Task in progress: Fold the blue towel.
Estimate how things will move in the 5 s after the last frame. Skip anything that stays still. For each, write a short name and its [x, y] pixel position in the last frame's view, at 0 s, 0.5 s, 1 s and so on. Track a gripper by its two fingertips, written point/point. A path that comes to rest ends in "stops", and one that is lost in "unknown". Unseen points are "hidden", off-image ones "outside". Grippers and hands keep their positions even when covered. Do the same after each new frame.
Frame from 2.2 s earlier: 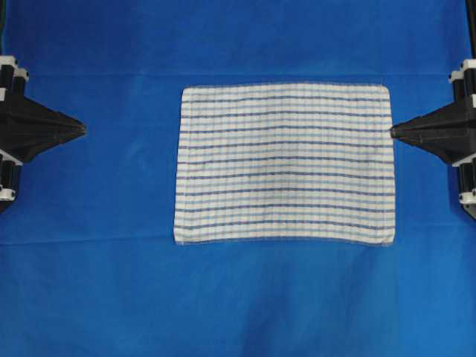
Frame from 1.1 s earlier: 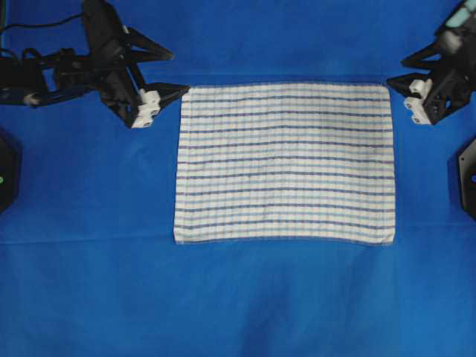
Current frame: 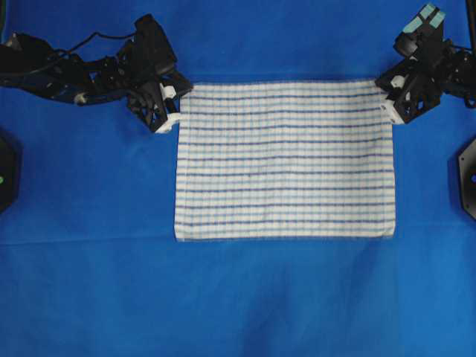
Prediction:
blue-striped white towel: [286, 161] [286, 159] [289, 158] [288, 172] [287, 186] [286, 195] [286, 195] [286, 195] [286, 195] [286, 194] [288, 185]
robot's left gripper: [190, 88]/[192, 91] [194, 75]/[195, 79] [197, 97]/[198, 101] [191, 158]/[191, 163] [186, 206]/[185, 211] [186, 205]/[185, 215] [187, 167]/[188, 204] [185, 150]/[190, 184] [184, 146]/[190, 179] [188, 164]/[189, 167] [185, 159]/[186, 163]
robot's right gripper: [380, 88]/[389, 78] [386, 71]/[395, 60] [392, 92]/[401, 80] [392, 153]/[397, 138] [401, 202]/[403, 187] [392, 211]/[395, 196] [382, 197]/[393, 158] [381, 170]/[398, 133] [374, 166]/[392, 131] [379, 159]/[384, 147] [378, 147]/[384, 135]

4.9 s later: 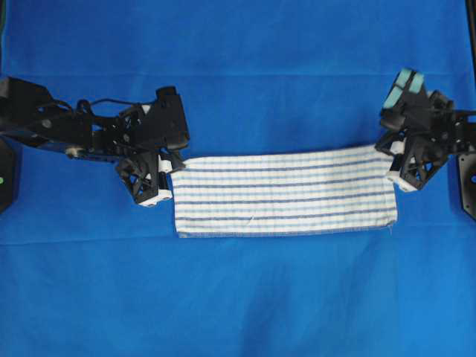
blue-striped white towel: [286, 193] [294, 157] [293, 150] [295, 134] [292, 132] [317, 137] [316, 146] [287, 153] [282, 154] [279, 154] [275, 154]
robot's left gripper: [184, 162]/[185, 166] [185, 157]/[186, 162] [191, 162]/[191, 167] [248, 214]/[247, 219] [286, 236]/[286, 242] [335, 241]/[335, 246] [325, 242]/[325, 247] [273, 240]/[273, 245] [272, 224]/[273, 254] [237, 193]/[236, 242] [198, 120]/[198, 173]
robot's right gripper: [377, 153]/[382, 142] [392, 132]/[398, 119] [389, 129]/[394, 115] [347, 64]/[354, 51] [295, 36]/[303, 22] [339, 35]/[347, 21] [312, 49]/[319, 36] [260, 48]/[267, 35] [254, 59]/[272, 23] [281, 48]/[301, 9] [351, 85]/[366, 39]

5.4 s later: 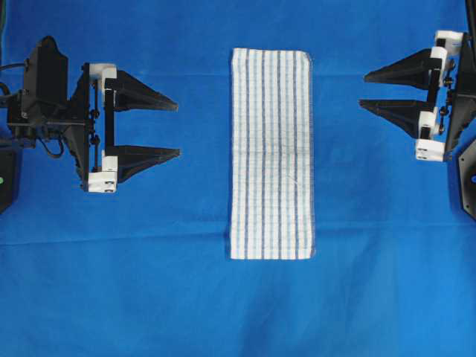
blue-striped white towel: [272, 154] [272, 154] [272, 154] [272, 154] [272, 154] [273, 151] [273, 143] [273, 128] [273, 156] [273, 177] [272, 181]
robot's left gripper: [176, 104]/[178, 156] [181, 95]/[185, 146] [211, 43]/[229, 88] [223, 32]/[245, 68] [239, 33]/[260, 65] [248, 52]/[250, 55] [246, 28]/[248, 31] [249, 24]/[250, 27] [245, 87]/[246, 91] [243, 172]/[243, 177] [240, 195]/[239, 200]
robot's right gripper: [357, 116]/[366, 71] [356, 109]/[367, 64] [333, 66]/[356, 26] [297, 61]/[318, 27] [297, 68]/[318, 37] [302, 60]/[309, 48] [304, 43]/[312, 31] [310, 34]/[318, 21] [318, 97]/[324, 81] [321, 174]/[323, 157] [317, 191]/[319, 175]

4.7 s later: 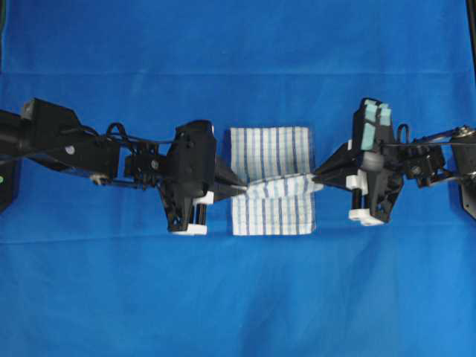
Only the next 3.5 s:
robot's left gripper: [241, 190]/[241, 194] [239, 196]/[239, 200] [234, 184]/[231, 222] [208, 162]/[203, 206] [140, 136]/[134, 185] [87, 129]/[80, 176] [70, 127]/[65, 173] [70, 127]/[65, 173]
robot's right gripper: [320, 187]/[322, 170] [316, 194]/[318, 178] [313, 210]/[317, 169] [336, 178]/[341, 129] [388, 149]/[395, 96] [410, 166]/[412, 115] [409, 170]/[410, 120] [409, 170]/[410, 120]

